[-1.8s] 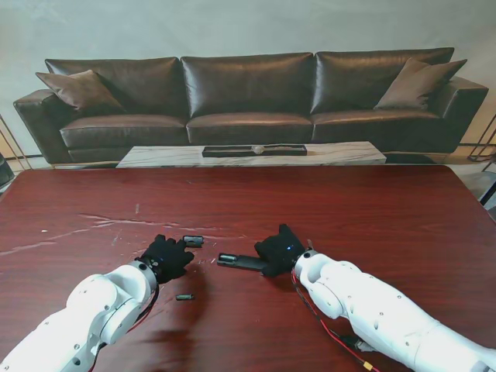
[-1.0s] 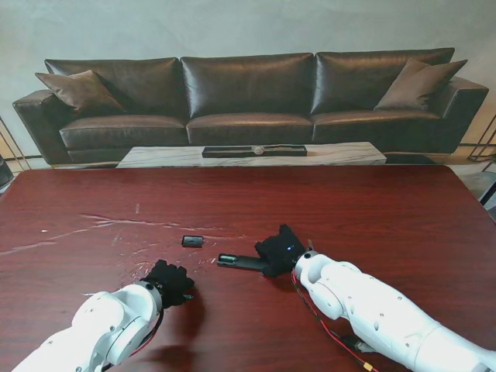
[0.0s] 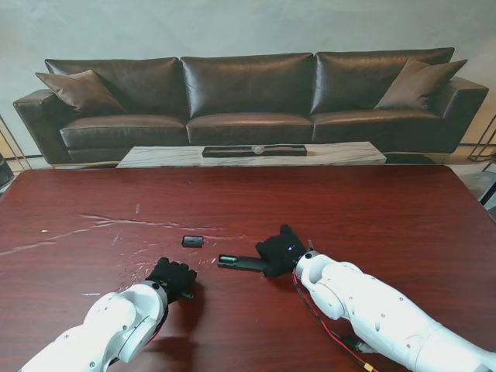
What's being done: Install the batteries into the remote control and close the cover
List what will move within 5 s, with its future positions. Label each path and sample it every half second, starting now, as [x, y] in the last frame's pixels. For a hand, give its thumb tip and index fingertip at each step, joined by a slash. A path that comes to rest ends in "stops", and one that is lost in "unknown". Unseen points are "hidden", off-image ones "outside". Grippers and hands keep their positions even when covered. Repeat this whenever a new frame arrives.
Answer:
green and black battery: [185, 295] [188, 291] hidden hidden [191, 284] hidden hidden hidden hidden hidden hidden
left black-gloved robot hand: [186, 294]/[195, 277] [191, 292]/[200, 275] [194, 289]/[203, 278] [193, 290]/[201, 276] [192, 291]/[197, 274] [191, 290]/[196, 274] [191, 289]/[197, 275] [191, 288]/[197, 277] [192, 287]/[197, 276] stops

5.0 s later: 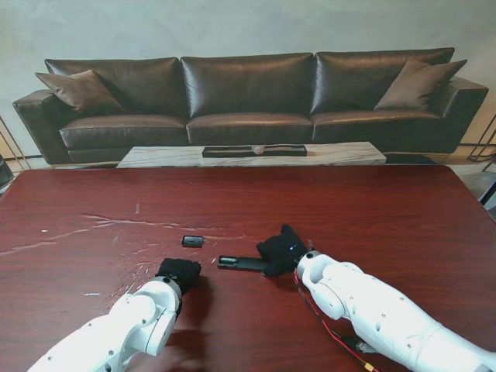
left black-gloved robot hand: [193, 284]/[198, 274] [195, 282]/[201, 272] [198, 277]/[204, 269] [204, 271]/[211, 261] [214, 261]/[220, 252] [220, 257]/[227, 249] [225, 259]/[232, 251] [228, 259]/[236, 250] [230, 258]/[238, 248] stops

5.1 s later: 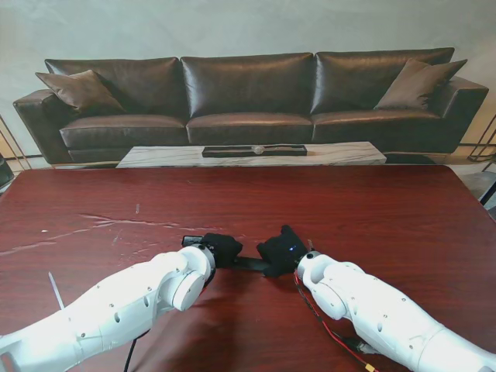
left black-gloved robot hand: [232, 259]/[240, 250] [228, 255]/[233, 245] [224, 251]/[226, 240] [221, 249]/[220, 238] [222, 256]/[221, 246] [223, 259]/[222, 249] [225, 262]/[224, 251] stops

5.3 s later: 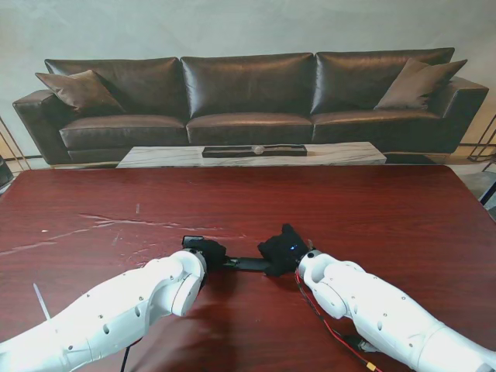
left black-gloved robot hand: [227, 260]/[225, 250] [228, 261]/[225, 251] [227, 262]/[226, 252] [227, 263]/[228, 252] [227, 262]/[229, 251] [229, 263]/[232, 251] [231, 263]/[234, 252] [228, 254]/[232, 243] [214, 234]/[221, 221] [195, 233]/[203, 218] [198, 239]/[201, 225]

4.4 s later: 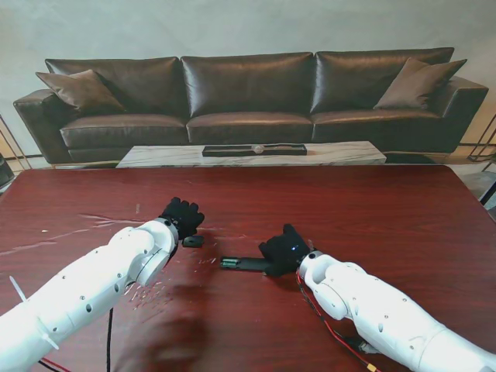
black battery cover: [193, 241] [193, 241] [193, 241] [194, 241] [195, 241] [198, 241] [207, 241] [221, 246] [226, 249] [231, 252] [233, 253]
left black-gloved robot hand: [195, 232]/[203, 217] [198, 238]/[201, 224] [199, 241]/[201, 229] [199, 243]/[202, 232] [199, 244]/[204, 234] [200, 244]/[205, 233] [209, 244]/[215, 236] [222, 250]/[229, 241] [226, 253]/[234, 244] [228, 255]/[237, 246] [228, 256]/[237, 246]

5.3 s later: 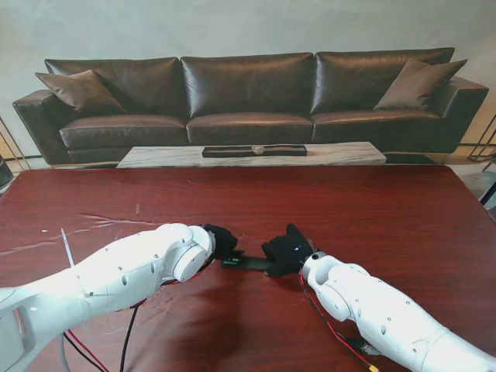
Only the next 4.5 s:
left black-gloved robot hand: [228, 257]/[236, 246] [226, 259]/[235, 247] [225, 264]/[233, 250] [224, 267]/[232, 251] [224, 269]/[232, 253] [227, 271]/[233, 254] [232, 271]/[237, 255] [235, 268]/[243, 256] [232, 268]/[241, 254] [228, 268]/[239, 250]

